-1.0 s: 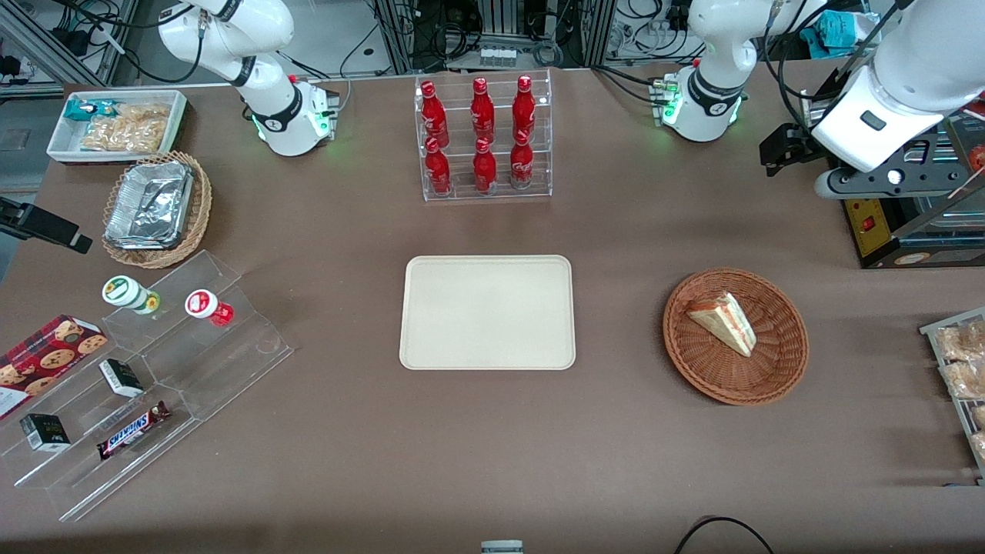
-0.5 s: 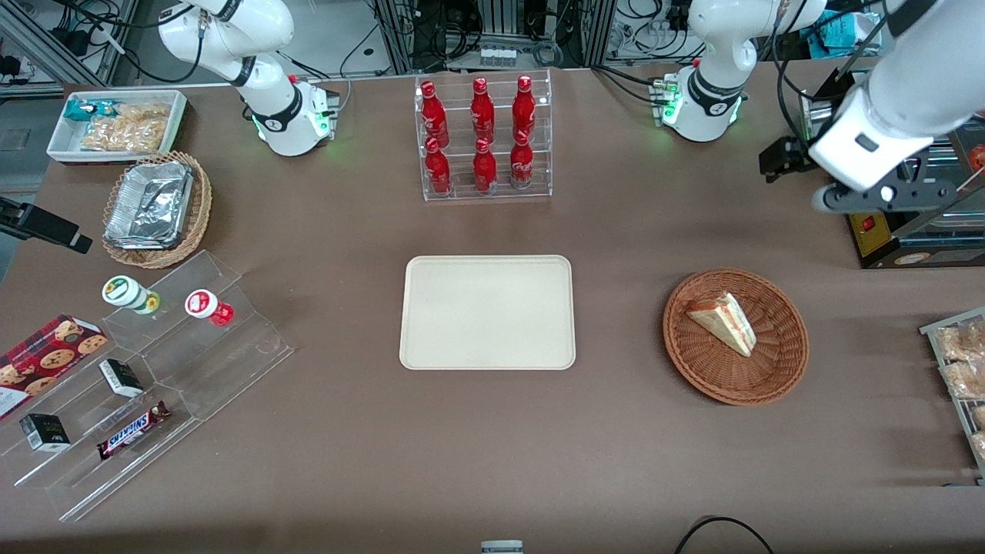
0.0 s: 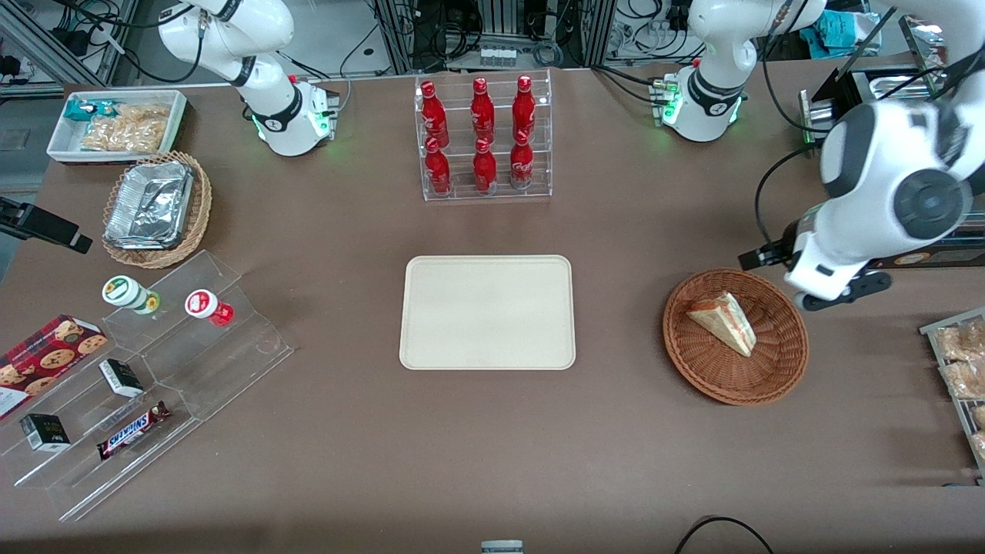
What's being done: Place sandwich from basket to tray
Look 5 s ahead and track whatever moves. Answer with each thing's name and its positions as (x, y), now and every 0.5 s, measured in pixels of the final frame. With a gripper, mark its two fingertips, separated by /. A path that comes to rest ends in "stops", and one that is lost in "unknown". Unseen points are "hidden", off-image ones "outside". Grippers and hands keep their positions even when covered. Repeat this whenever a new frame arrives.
wedge sandwich: (725, 322) (725, 322) (725, 322) (725, 323) (699, 322) (620, 311) (536, 311) (490, 314) stops
gripper: (748, 262)/(796, 247) (736, 287)/(772, 263) (724, 316)/(747, 283) (711, 327)/(732, 296) (719, 325)/(727, 313) (641, 287)/(650, 284) (520, 277)/(529, 277) (485, 294)/(503, 294) (484, 302)/(530, 298) (637, 261)/(696, 252) (769, 216)/(835, 208)

